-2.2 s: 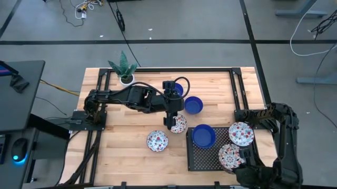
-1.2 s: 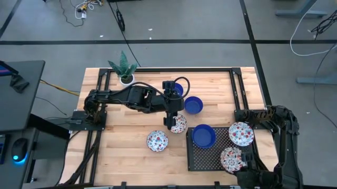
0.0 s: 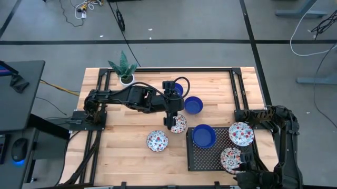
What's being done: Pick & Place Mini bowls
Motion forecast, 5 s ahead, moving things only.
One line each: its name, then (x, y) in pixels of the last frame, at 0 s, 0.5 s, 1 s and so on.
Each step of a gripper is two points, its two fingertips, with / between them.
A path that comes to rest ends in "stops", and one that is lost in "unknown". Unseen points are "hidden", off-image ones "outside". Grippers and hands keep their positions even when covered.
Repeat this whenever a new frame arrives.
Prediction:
robot's left gripper: (181, 98)/(181, 106) (181, 98)/(181, 106) (181, 104)/(181, 112) (172, 118)/(173, 125) (163, 125)/(165, 129) (156, 123)/(157, 125) stops
robot's right gripper: (233, 178)/(232, 170) (234, 181)/(232, 173) (234, 177)/(232, 168) (204, 169)/(202, 162) (176, 130)/(176, 124) (179, 103)/(179, 98) (200, 112)/(197, 107) (195, 115)/(192, 108) (193, 116)/(191, 111) (192, 116)/(191, 112) (193, 113)/(192, 113)

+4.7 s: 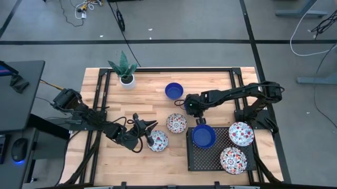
blue mini bowl: (193, 105) (192, 104) (199, 95) (204, 91) (208, 120) (207, 136) (204, 133) stops
robot's right gripper: (192, 114)/(192, 112) (194, 113)/(194, 113) (200, 102)/(200, 102) (207, 103)/(207, 103) (223, 137)/(223, 137) (215, 146)/(215, 146) (212, 144)/(212, 144) (211, 145)/(211, 145) stops

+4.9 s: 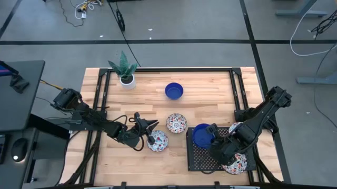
robot's left gripper: (158, 120)/(159, 122) (158, 120)/(159, 122) (158, 120)/(159, 122) (158, 120)/(159, 122) (158, 121)/(159, 122) (158, 121)/(159, 122) (158, 121)/(159, 122) (158, 121)/(159, 122) (160, 123)/(161, 125) (161, 136)/(159, 144) (148, 144)/(146, 153)
robot's right gripper: (210, 147)/(210, 146) (210, 147)/(210, 146) (210, 147)/(210, 147) (209, 146)/(209, 146) (209, 146)/(209, 146) (209, 148)/(209, 146) (209, 148)/(208, 144) (210, 150)/(207, 144) (192, 120)/(193, 115) (189, 94)/(191, 91) (188, 101)/(189, 97)

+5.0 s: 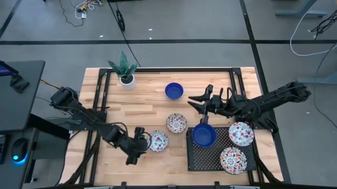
floral bowl with red outside: (157, 141) (158, 139) (158, 138) (157, 132) (165, 123) (168, 117) (170, 112) (171, 112) stops
robot's left gripper: (148, 144)/(146, 153) (151, 146)/(150, 151) (154, 148)/(153, 149) (156, 142)/(156, 142) (162, 135)/(162, 135) (165, 128)/(165, 129) (167, 123)/(167, 123) stops
robot's right gripper: (188, 101)/(189, 97) (190, 110)/(190, 106) (189, 114)/(189, 110) (183, 121)/(183, 116) (178, 139)/(174, 131) (175, 134)/(172, 127) (174, 125)/(172, 119) (174, 122)/(174, 120) (174, 123)/(173, 118) (174, 120)/(173, 116) (175, 122)/(173, 114)

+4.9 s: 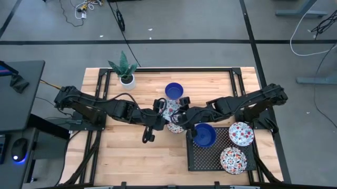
floral bowl with red outside: (172, 110) (172, 110) (173, 106) (179, 99) (201, 100) (220, 128) (229, 135) (234, 132) (239, 131) stops
robot's left gripper: (169, 122)/(168, 122) (169, 120)/(168, 121) (170, 119)/(170, 121) (170, 105)/(170, 114) (162, 103)/(163, 109) (160, 106)/(162, 112) stops
robot's right gripper: (175, 123)/(173, 114) (175, 121)/(173, 115) (174, 119)/(174, 119) (177, 107)/(177, 107) (200, 110)/(200, 110) (219, 137)/(219, 137) (230, 146)/(230, 146) (238, 138)/(238, 138) (241, 141)/(241, 141) stops

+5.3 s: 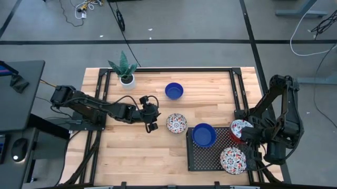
robot's left gripper: (159, 108)/(161, 113) (159, 108)/(161, 113) (159, 108)/(161, 113) (159, 108)/(161, 113) (159, 108)/(161, 113) (159, 109)/(161, 114) (165, 113)/(167, 119) (156, 115)/(158, 121) (154, 116)/(156, 121) (164, 125)/(162, 134) (170, 126)/(167, 133)
robot's right gripper: (240, 141)/(240, 139) (240, 142)/(240, 139) (239, 146)/(239, 140) (240, 148)/(240, 142) (240, 145)/(240, 144) (236, 144)/(236, 143) (213, 142)/(213, 141) (180, 110)/(180, 110) (168, 86)/(168, 86) (167, 92)/(167, 92) (169, 104)/(169, 104)

